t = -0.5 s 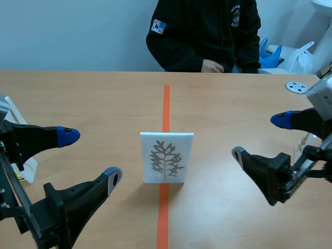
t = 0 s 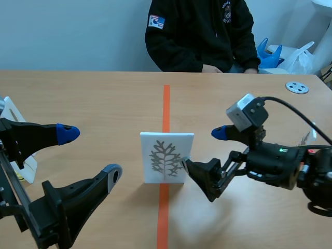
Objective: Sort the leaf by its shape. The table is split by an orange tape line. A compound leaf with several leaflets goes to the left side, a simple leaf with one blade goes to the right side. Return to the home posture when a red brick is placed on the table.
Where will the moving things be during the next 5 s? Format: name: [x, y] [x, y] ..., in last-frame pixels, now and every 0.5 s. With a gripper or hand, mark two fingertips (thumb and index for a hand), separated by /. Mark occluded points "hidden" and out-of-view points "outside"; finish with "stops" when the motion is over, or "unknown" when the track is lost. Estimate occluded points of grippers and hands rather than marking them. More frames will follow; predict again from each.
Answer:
white card with leaf picture: [167, 158] [167, 156] [168, 154] [169, 153] [230, 122] [289, 120] [303, 142] [307, 152] [307, 156] stops
human hand on the left: [221, 72]/[223, 76] [225, 71]/[226, 76] [228, 71]/[230, 75] [232, 71]/[234, 75] [229, 70]/[230, 74] [228, 71]/[229, 75] [227, 71]/[228, 76] [226, 72]/[228, 76] [224, 73]/[227, 77] [233, 72]/[234, 76] [227, 73]/[230, 77]
human hand on the right: [245, 74]/[249, 78] [260, 67]/[261, 72] [274, 59]/[273, 66] [289, 52]/[285, 60] outside outside outside outside outside outside outside
robot's right gripper: [185, 162]/[213, 137] [149, 183]/[175, 154] [160, 169]/[169, 159] [167, 158]/[169, 156] [221, 121]/[223, 120] [297, 125]/[299, 125] [300, 146]/[302, 146] [303, 155]/[305, 155] [298, 154]/[314, 154] [293, 144]/outside [288, 127]/outside

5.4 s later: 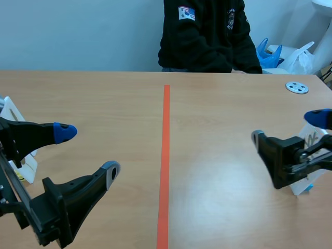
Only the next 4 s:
human hand on the left: outside outside outside outside [167, 167]/[132, 170] [177, 177]/[121, 166] [188, 120]/[148, 119] [201, 80]/[182, 85] [211, 72]/[209, 77]
human hand on the right: [233, 72]/[235, 77] [250, 74]/[252, 78] outside outside outside outside outside outside outside
robot's right gripper: [258, 136]/[307, 118] [218, 149]/[262, 126] [228, 149]/[269, 121] stops

